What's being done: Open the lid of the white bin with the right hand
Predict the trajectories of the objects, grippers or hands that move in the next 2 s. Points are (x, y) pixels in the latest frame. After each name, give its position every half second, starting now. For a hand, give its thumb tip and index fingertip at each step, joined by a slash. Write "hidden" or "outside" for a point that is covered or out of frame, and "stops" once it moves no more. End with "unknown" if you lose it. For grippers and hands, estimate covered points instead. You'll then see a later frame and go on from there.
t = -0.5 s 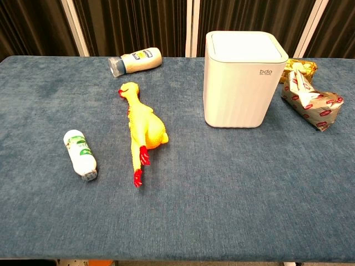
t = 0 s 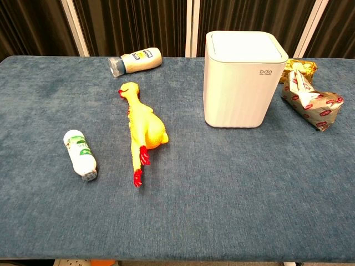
white bin with lid: (242, 78) (242, 78) (242, 78) (241, 78) (241, 70)
black and white robot hand: outside (342, 81)/(311, 28) (296, 79)/(268, 35) (271, 84)/(246, 51) outside

